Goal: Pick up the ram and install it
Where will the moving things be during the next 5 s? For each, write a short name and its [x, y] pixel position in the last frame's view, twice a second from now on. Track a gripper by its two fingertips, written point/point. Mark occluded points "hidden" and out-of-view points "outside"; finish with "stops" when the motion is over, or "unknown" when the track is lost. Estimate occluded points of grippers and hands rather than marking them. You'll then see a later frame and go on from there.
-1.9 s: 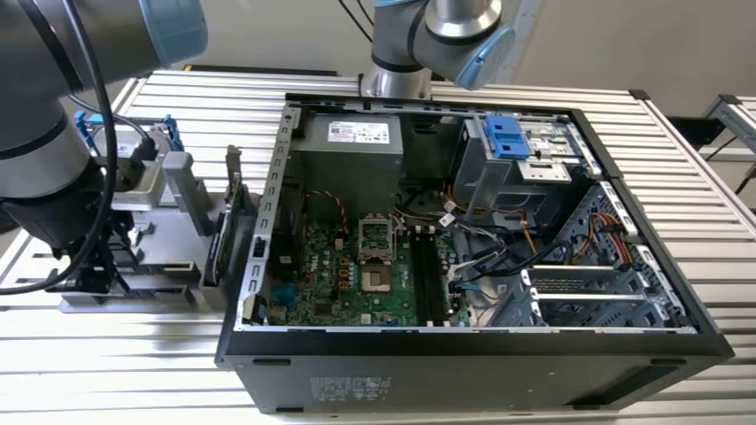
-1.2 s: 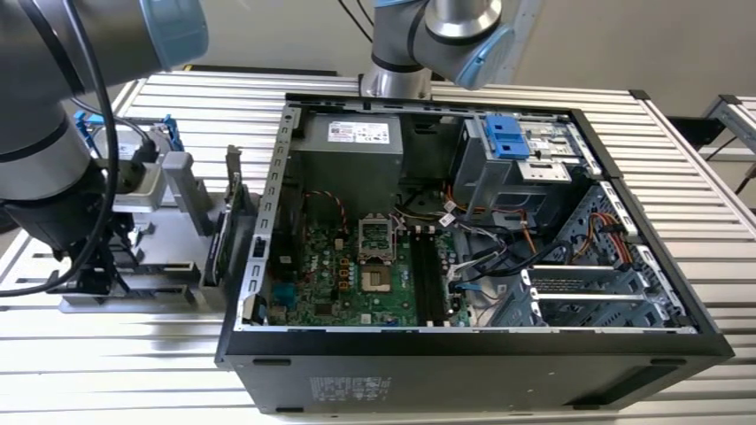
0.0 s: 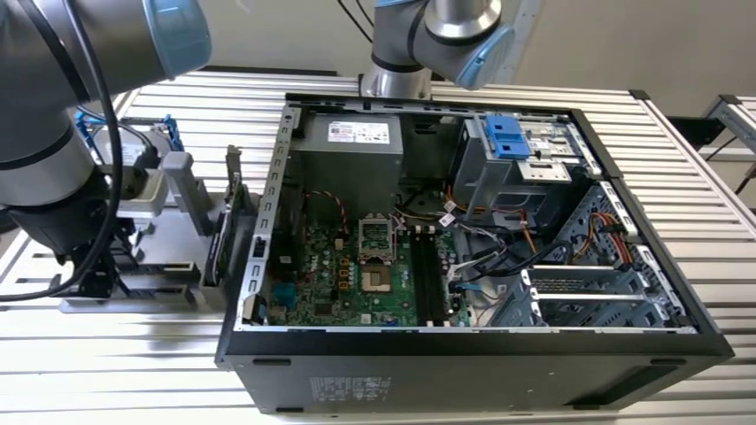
gripper: [107, 310]/[130, 247] [107, 313]/[130, 249] [107, 315]/[129, 252] [107, 318]/[129, 254] [107, 319]/[130, 255] [109, 320]/[131, 257] [110, 321]/[132, 258] [110, 322]/[132, 259] [125, 294]/[125, 294] stops

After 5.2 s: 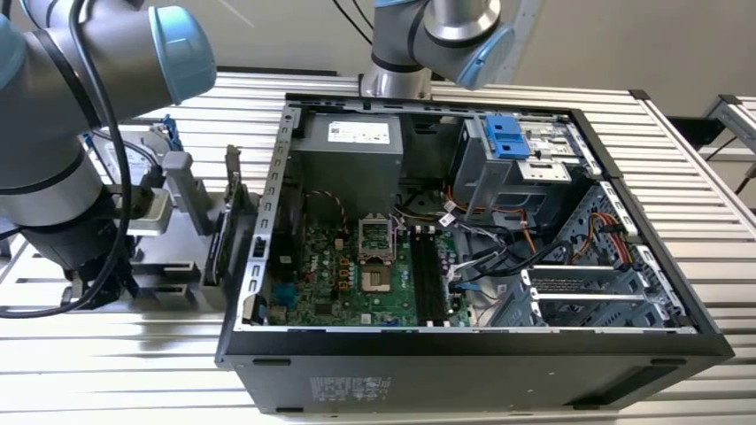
RAM stick: [129, 292] [129, 292] [128, 291] [128, 290] [126, 288] [125, 286] [123, 284] [121, 281] [119, 279] [117, 276] [115, 275]
gripper: [125, 294]/[125, 294] [125, 294]/[125, 294] [125, 294]/[125, 294] [125, 293]/[125, 293] [123, 290]/[123, 290] [121, 288]/[121, 288] [119, 286]/[119, 286] [117, 283]/[117, 283] [115, 281]/[115, 281] [113, 278]/[113, 278] [111, 276]/[111, 276]

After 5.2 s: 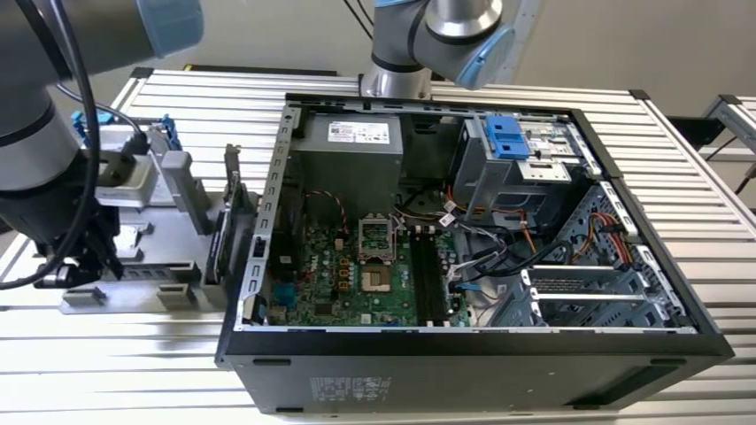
RAM stick: [115, 274] [113, 272] [112, 270] [110, 268] [108, 266] [105, 263] [102, 259] [98, 255] [95, 252] [92, 249] [90, 246]
gripper: [110, 275]/[110, 275] [109, 273]/[109, 273] [107, 271]/[107, 271] [106, 269]/[106, 269] [104, 266]/[104, 266] [100, 262]/[100, 262] [97, 258]/[97, 258] [94, 254]/[94, 254] [92, 250]/[92, 250] [90, 248]/[90, 248] [88, 245]/[88, 245]

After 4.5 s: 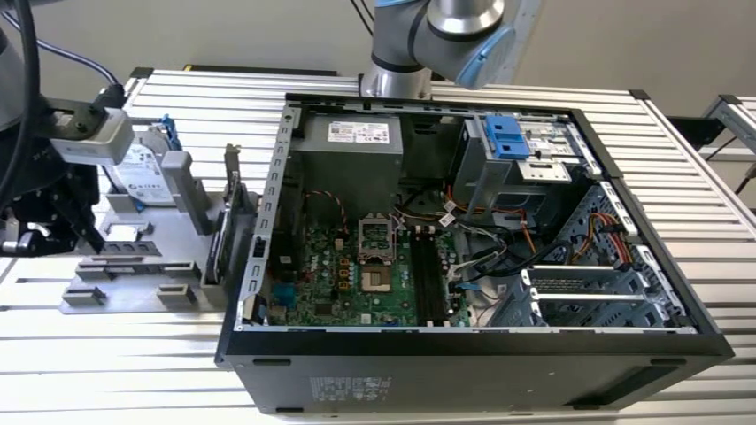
RAM stick: [92, 249] [90, 246] [87, 243] [85, 240] [83, 237] [80, 233] [77, 229] [73, 225] [70, 220] [67, 216] [64, 212]
gripper: [90, 248]/[90, 248] [88, 245]/[88, 245] [86, 242]/[86, 242] [84, 239]/[84, 239] [81, 236]/[81, 236] [78, 232]/[78, 232] [74, 228]/[74, 228] [71, 223]/[71, 223] [68, 219]/[68, 219] [65, 215]/[65, 215] [61, 211]/[61, 211]

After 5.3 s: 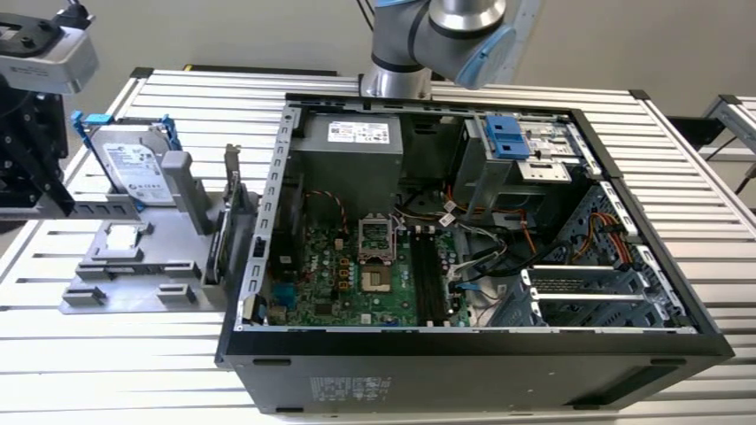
RAM stick: [61, 210] [58, 206] [56, 202] [52, 198] [48, 193] [44, 188] [40, 183] [35, 178] stops
gripper: [59, 208]/[59, 208] [56, 204]/[56, 204] [53, 200]/[53, 200] [50, 196]/[50, 196] [46, 191]/[46, 191] [42, 186]/[42, 186] [39, 180]/[39, 180] [35, 176]/[35, 176] stops

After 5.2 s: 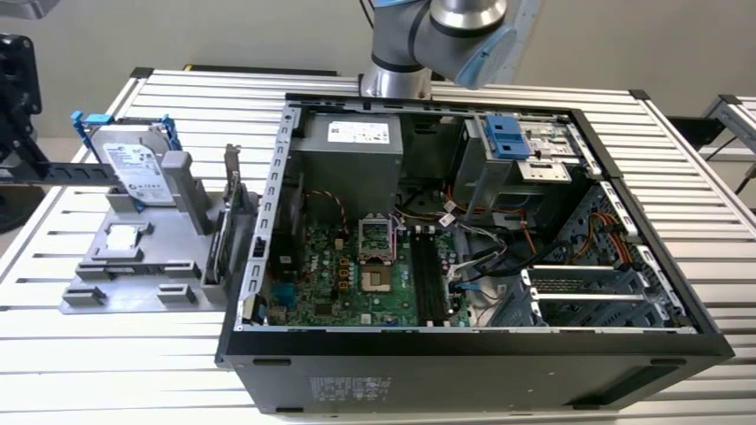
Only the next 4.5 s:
RAM stick: [34, 175] [39, 175] [45, 175] [51, 175] [57, 175] [64, 175] [70, 175] [76, 175] [83, 175] [90, 175]
gripper: [35, 171]/[35, 171] [38, 171]/[38, 171] [45, 172]/[45, 172] [52, 172]/[52, 172] [59, 172]/[59, 172] [65, 172]/[65, 172] [71, 172]/[71, 172] [77, 172]/[77, 172] [83, 172]/[83, 172] [91, 172]/[91, 172]

